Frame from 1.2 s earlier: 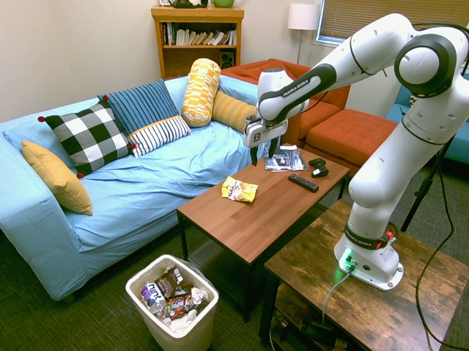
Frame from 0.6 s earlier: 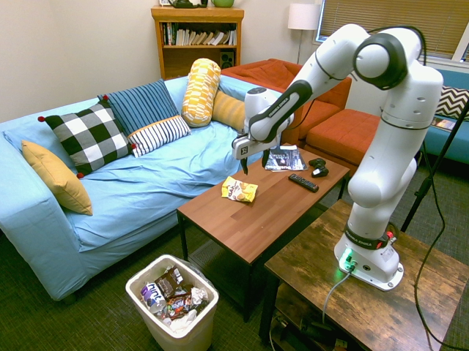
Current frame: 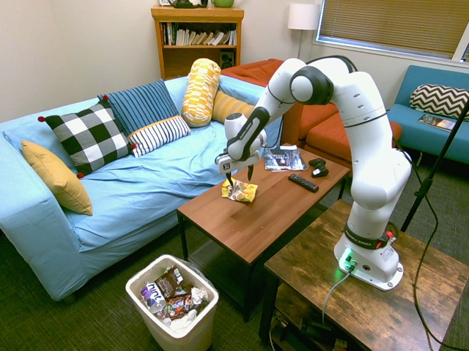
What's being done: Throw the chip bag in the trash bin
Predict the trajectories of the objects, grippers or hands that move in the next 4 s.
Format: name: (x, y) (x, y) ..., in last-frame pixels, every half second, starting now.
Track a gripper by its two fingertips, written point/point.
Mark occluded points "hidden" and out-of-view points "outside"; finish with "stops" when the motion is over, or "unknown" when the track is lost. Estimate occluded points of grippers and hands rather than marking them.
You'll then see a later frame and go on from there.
yellow chip bag: (240, 190) (240, 191) (240, 192) (240, 192) (241, 192) (236, 184) (213, 183) (185, 216) (183, 253)
robot gripper: (232, 186)/(249, 181) (232, 194)/(250, 189) (233, 197)/(249, 193) (235, 197)/(245, 195) (237, 196)/(243, 195) (233, 189)/(237, 188) (211, 188)/(214, 186) (182, 223)/(186, 220) (180, 260)/(184, 257)

